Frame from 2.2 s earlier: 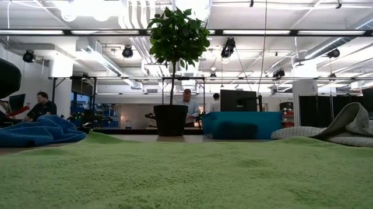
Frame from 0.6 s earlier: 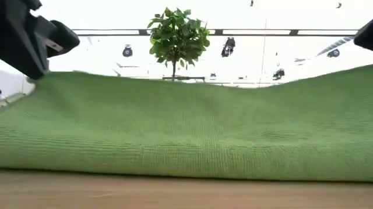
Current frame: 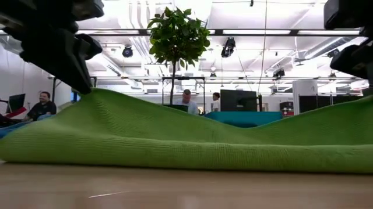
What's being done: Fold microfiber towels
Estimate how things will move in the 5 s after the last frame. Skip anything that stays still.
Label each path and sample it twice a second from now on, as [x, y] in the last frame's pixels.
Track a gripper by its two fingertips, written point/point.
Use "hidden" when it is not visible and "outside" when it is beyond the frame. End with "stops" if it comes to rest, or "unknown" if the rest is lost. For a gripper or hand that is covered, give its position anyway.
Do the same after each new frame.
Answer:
green microfiber towel: [189, 139] [194, 142] [198, 144] [203, 147] [207, 149] [202, 149] [174, 154] [131, 160] [119, 163] [119, 166] [131, 167]
robot's left gripper: [90, 91]/[90, 91] [90, 109]/[90, 109] [98, 119]/[98, 119] [107, 120]/[106, 122] [119, 109]/[117, 110] [100, 146]/[99, 146] [57, 163]/[57, 163] outside outside [42, 192]/[42, 192] [138, 49]/[138, 49]
robot's right gripper: outside [356, 118]/[356, 118] [349, 132]/[349, 132] [334, 129]/[331, 129] [295, 83]/[296, 91] [300, 143]/[300, 143] [272, 151]/[272, 151] [234, 131]/[234, 131] [219, 151]/[219, 151] [180, 142]/[180, 142] [193, 81]/[193, 81]

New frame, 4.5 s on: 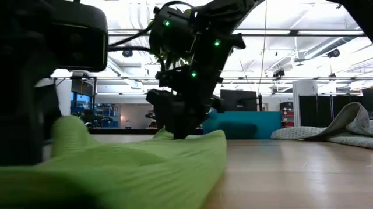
green microfiber towel: [119, 166] [131, 167] [143, 168] [143, 168] [143, 168] [141, 169] [139, 169] [138, 169] [137, 169] [132, 170] [117, 152]
robot's left gripper: [42, 192]/[42, 192] [138, 49]/[138, 49] outside [46, 64]/outside [54, 154]/outside [80, 162]/[36, 190] [38, 185]/[34, 187] [27, 187]/[23, 190] [16, 189]/[11, 192] [12, 191]/[7, 193] [4, 158]/[4, 159]
robot's right gripper: [180, 142]/[180, 142] [193, 81]/[193, 81] outside outside outside outside outside [196, 2]/[185, 27] [269, 189]/[230, 153] [224, 191]/[203, 164] [194, 143]/[194, 143]

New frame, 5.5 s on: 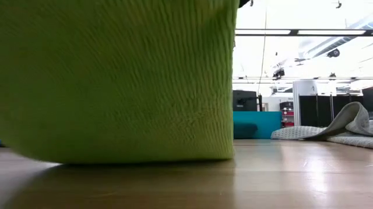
green microfiber towel: [117, 78] [126, 82] [143, 89] [161, 106] [171, 125] [169, 132] [169, 135] [175, 137] [180, 138] stops
robot's left gripper: outside outside [11, 71]/[11, 71] [103, 84]/[103, 84] [137, 99]/[137, 99] [147, 111]/[147, 111] [151, 118]/[151, 118] [153, 123]/[153, 123] [156, 111]/[159, 108] [144, 100]/[137, 100] [136, 112]/[120, 117]
robot's right gripper: outside outside [215, 30]/[215, 30] [248, 75]/[248, 75] [238, 113]/[238, 113] [224, 121]/[224, 121] [226, 128]/[226, 128] [231, 132]/[231, 132] [219, 91]/[225, 96] [222, 79]/[221, 86] [214, 157]/[209, 145]

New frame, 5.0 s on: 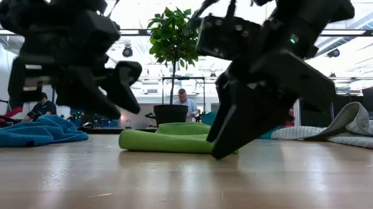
green microfiber towel: [180, 138] [183, 139] [172, 130] [158, 118] [159, 125] [166, 133] [169, 133] [169, 133] [171, 133] [173, 134] [175, 135]
robot's left gripper: [136, 112]/[120, 117] [140, 163]/[120, 175] [117, 172]/[116, 172] [84, 73]/[84, 73] [111, 108]/[111, 108] [127, 123]/[127, 123] [136, 121]/[136, 121] [143, 120]/[143, 120] [146, 120]/[146, 120] [153, 113]/[153, 116] [158, 100]/[158, 105]
robot's right gripper: [214, 157]/[209, 145] [212, 162]/[214, 153] [211, 156]/[211, 156] [182, 55]/[182, 55] [199, 104]/[199, 104] [204, 121]/[204, 121] [204, 111]/[207, 111] [179, 102]/[187, 105] [188, 126]/[198, 128] [197, 138]/[206, 139] [191, 110]/[201, 113]

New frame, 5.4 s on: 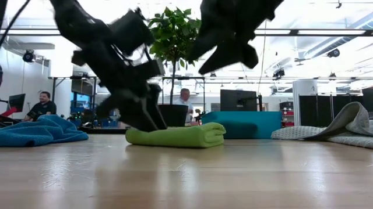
green microfiber towel: [177, 136] [175, 136] [173, 137] [172, 137] [174, 137] [175, 137] [176, 136] [177, 137] [177, 137] [176, 120] [175, 91]
robot's left gripper: [163, 128]/[157, 134] [167, 111]/[168, 115] [149, 137]/[150, 142] [135, 143]/[138, 145] [135, 143]/[140, 145] [134, 144]/[140, 145] [131, 146]/[138, 147] [130, 147]/[137, 148] [130, 148]/[136, 148] [130, 147]/[136, 148] [133, 143]/[136, 143]
robot's right gripper: [189, 63]/[200, 73] [197, 20]/[211, 45] [202, 87]/[216, 109] [198, 116]/[213, 138] [201, 122]/[219, 142] [199, 126]/[216, 145] [191, 131]/[210, 151] [169, 67]/[171, 67] [199, 156]/[195, 135] [193, 154]/[190, 136] [191, 148]/[190, 146]

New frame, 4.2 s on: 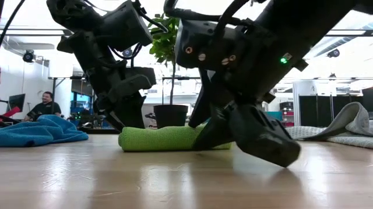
green microfiber towel: [177, 138] [176, 108] [174, 79] [183, 63] [207, 67] [231, 72] [231, 84] [226, 98] [224, 109] [239, 102] [243, 95]
robot's left gripper: [130, 148]/[136, 148] [131, 147]/[137, 147] [141, 108]/[142, 105] [130, 4]/outside [127, 4]/outside outside [188, 5]/outside [190, 4]/outside [191, 9]/outside stops
robot's right gripper: [197, 154]/[194, 133] [191, 156]/[189, 140] [192, 132]/[192, 132] [194, 27]/[194, 27] [218, 24]/[218, 24] [235, 62]/[235, 62] [214, 80]/[214, 80] [213, 101]/[213, 101] [230, 113]/[230, 113] [236, 95]/[236, 95] [244, 80]/[244, 80]

